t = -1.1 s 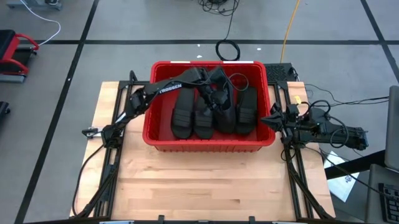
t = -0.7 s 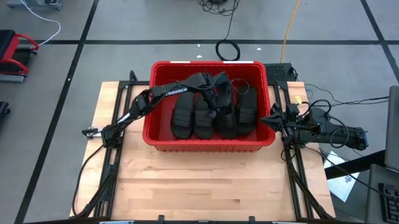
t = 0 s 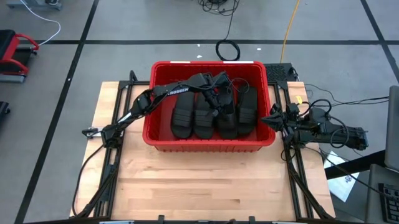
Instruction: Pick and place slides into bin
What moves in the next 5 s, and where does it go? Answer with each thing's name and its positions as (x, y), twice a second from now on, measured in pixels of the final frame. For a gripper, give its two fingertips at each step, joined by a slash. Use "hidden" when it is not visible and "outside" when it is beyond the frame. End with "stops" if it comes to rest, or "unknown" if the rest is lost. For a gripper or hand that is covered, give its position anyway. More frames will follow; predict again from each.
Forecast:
robot's left gripper: (226, 119)/(225, 119) (229, 112)/(227, 116) (222, 83)/(218, 91) (172, 89)/(172, 89) (186, 95)/(186, 95) (161, 103)/(161, 103) (143, 108)/(143, 108) (141, 111)/(141, 111) (139, 113)/(139, 113) stops

